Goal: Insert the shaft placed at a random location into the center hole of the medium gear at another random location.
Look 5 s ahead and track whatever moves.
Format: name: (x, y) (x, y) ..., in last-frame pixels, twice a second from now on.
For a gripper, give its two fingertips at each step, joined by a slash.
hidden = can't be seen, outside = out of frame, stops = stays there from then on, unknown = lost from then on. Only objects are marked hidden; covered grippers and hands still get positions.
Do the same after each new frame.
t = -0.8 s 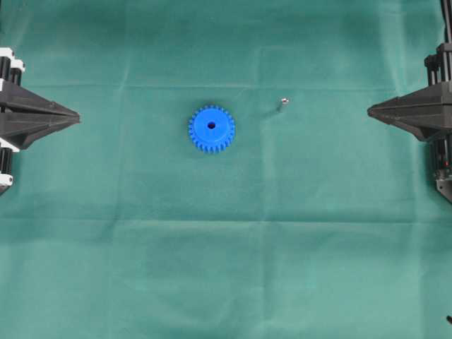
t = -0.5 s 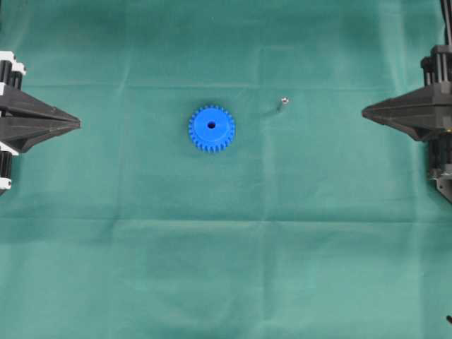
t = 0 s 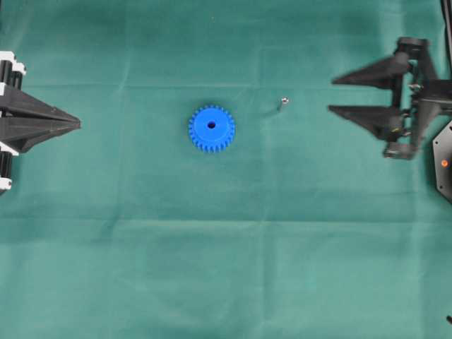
small metal shaft: (282, 105) (282, 105) (282, 105) (282, 105) (282, 103) (284, 96) (273, 97) (235, 112) (215, 121) (212, 121) (211, 117)
robot's right gripper: (322, 112)/(327, 75) (288, 112)/(297, 72) (275, 115)/(285, 79) (276, 113)/(284, 87) (279, 102)/(281, 97) (283, 87)/(285, 81) (272, 94)/(273, 88) (223, 112)/(224, 106) (207, 118)/(208, 111) (207, 122)/(207, 115) (206, 114)/(207, 108)

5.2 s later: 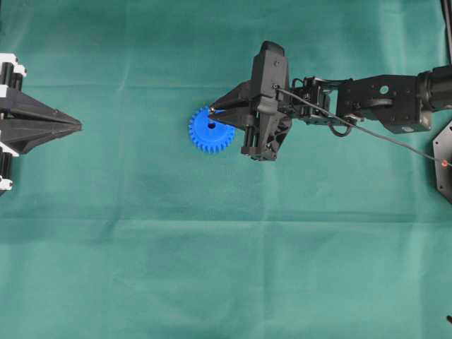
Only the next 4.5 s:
small metal shaft: (211, 116) (211, 119) (211, 120) (211, 120) (211, 122) (211, 124) stops
robot's right gripper: (205, 113)/(206, 107) (206, 117)/(207, 111) (205, 118)/(206, 111) (205, 118)/(206, 112) (206, 121)/(207, 115) (206, 124)/(207, 118) (205, 126)/(207, 115) (202, 134)/(207, 99) (203, 126)/(208, 89) (217, 127)/(222, 91)

